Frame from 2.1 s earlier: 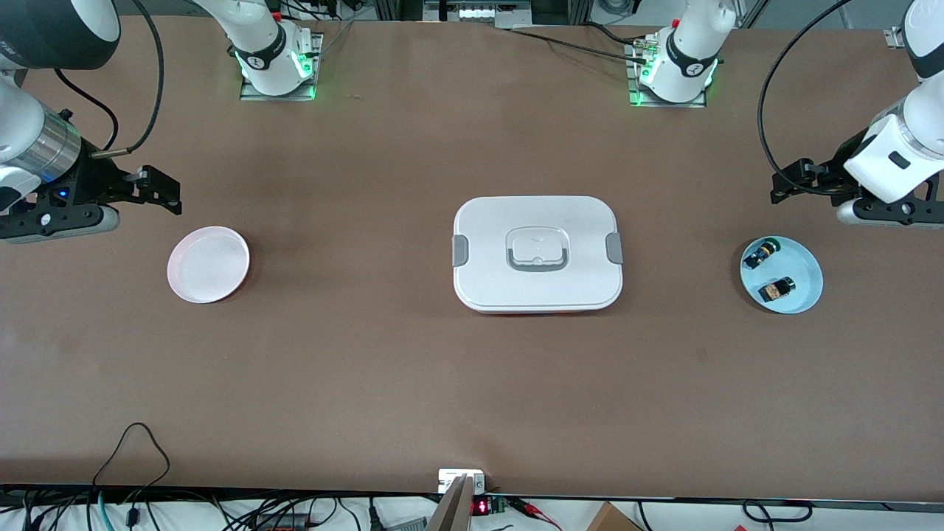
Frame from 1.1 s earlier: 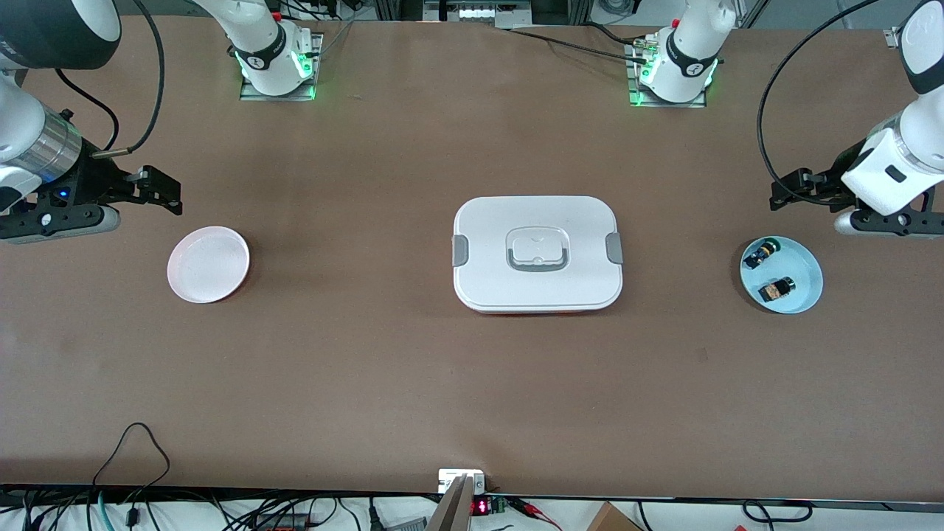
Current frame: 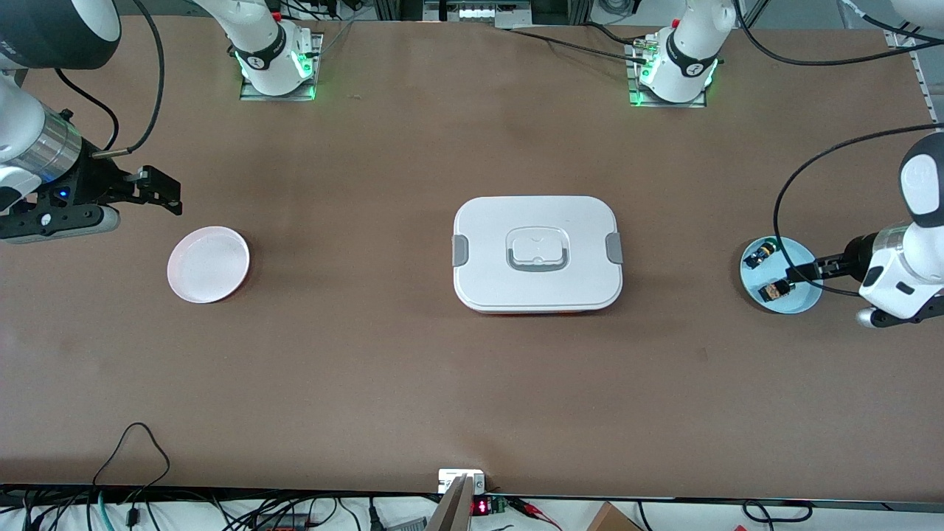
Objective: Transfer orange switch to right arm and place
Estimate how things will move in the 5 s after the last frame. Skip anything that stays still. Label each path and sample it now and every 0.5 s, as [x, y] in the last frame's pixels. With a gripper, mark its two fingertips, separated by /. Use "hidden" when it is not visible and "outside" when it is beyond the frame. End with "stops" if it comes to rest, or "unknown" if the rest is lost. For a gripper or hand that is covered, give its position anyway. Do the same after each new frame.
orange and black switch: [777, 289] [777, 289] [777, 289] [777, 289] [777, 289] [777, 289] [777, 288] [776, 287] [786, 277] [759, 269] [689, 257]
robot's left gripper: [789, 274]/[835, 264] [800, 297]/[844, 279] [776, 302]/[813, 286] [771, 297]/[807, 281] [766, 298]/[801, 283] [762, 300]/[796, 285] [763, 299]/[795, 284] [764, 298]/[789, 286] [776, 282]/[806, 270] [748, 270]/[784, 261] [672, 259]/[702, 259]

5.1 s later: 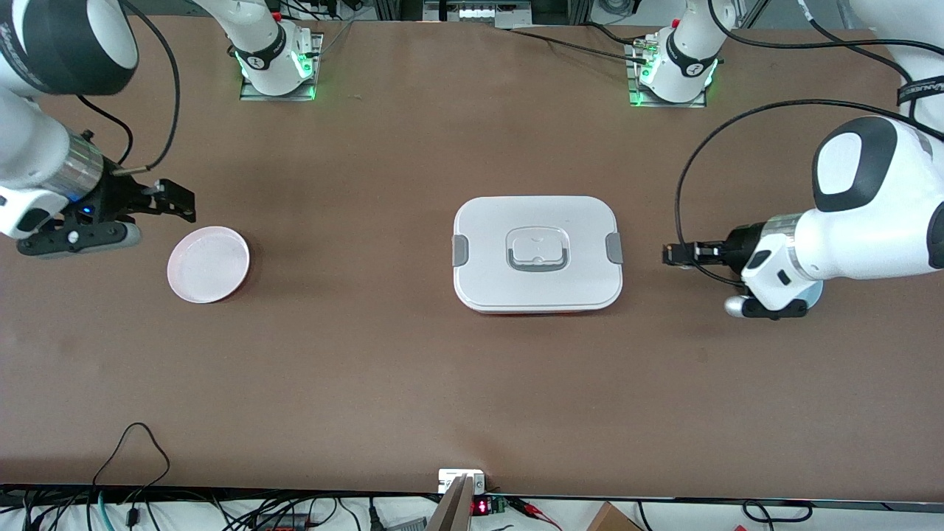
orange and black switch: [680, 255] [601, 246] [521, 238] [468, 231] [444, 227] stops
robot's left gripper: [663, 256]/[693, 257] [594, 242]/[615, 263] [515, 229]/[527, 264] [454, 212]/[461, 251] [438, 207]/[444, 247] stops
robot's right gripper: [136, 226]/[191, 218] [198, 230]/[246, 214] [290, 228]/[319, 214] [361, 234]/[373, 229] [404, 246]/[401, 246] [432, 237]/[422, 237] [449, 220]/[436, 220] [456, 214]/[445, 215] [456, 217]/[446, 218] stops

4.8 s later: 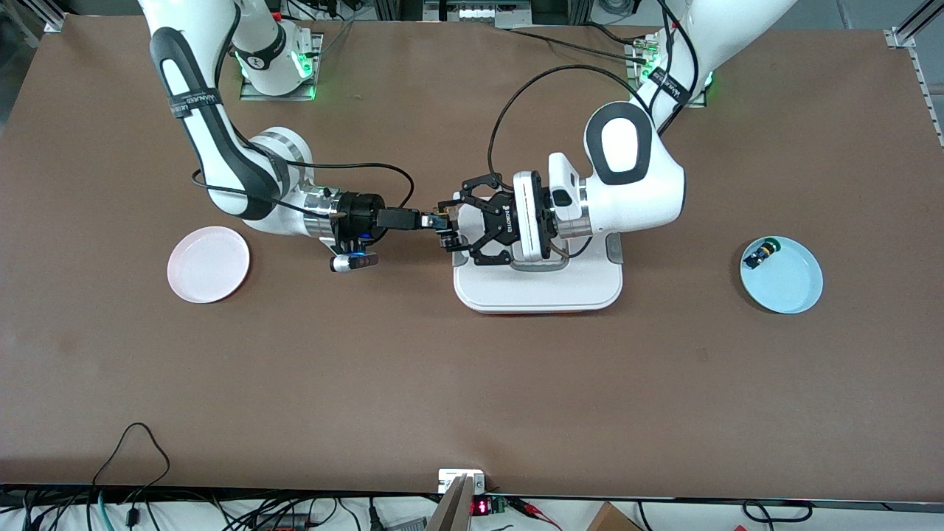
orange and black switch: [447, 230] [444, 232] [425, 238] [360, 247] [316, 253] [254, 254] [196, 253] [177, 253] [190, 257] [205, 263] [217, 269]
robot's left gripper: [440, 208]/[447, 247] [441, 199]/[448, 250] [451, 190]/[456, 246] [520, 191]/[516, 247] [584, 183]/[587, 235] [665, 185]/[692, 227] [703, 185]/[752, 212] [761, 201]/[820, 208] [771, 201]/[830, 204] [762, 196]/[820, 201] [760, 196]/[818, 201]
robot's right gripper: [455, 221]/[450, 221] [453, 223]/[447, 223] [434, 233]/[428, 233] [367, 244]/[365, 240] [320, 253]/[327, 245] [247, 262]/[260, 253] [178, 254]/[196, 245] [163, 266]/[182, 257] [179, 266]/[197, 260] [195, 270]/[212, 265] [206, 275]/[223, 270]

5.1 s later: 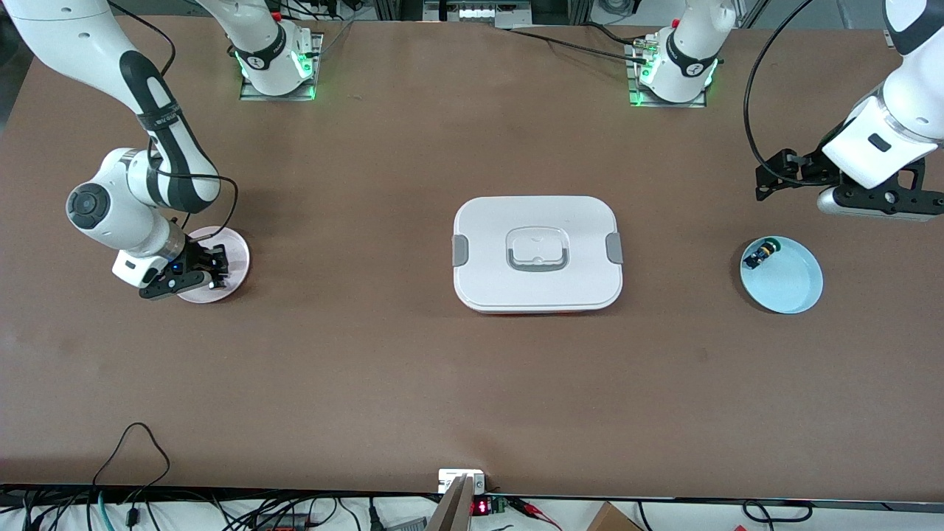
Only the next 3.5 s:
robot's right gripper: [207, 275]/[223, 271] [203, 277]/[227, 270] [181, 277]/[221, 266] [160, 246]/[206, 233] [119, 207]/[173, 194] [89, 185]/[147, 172] stops

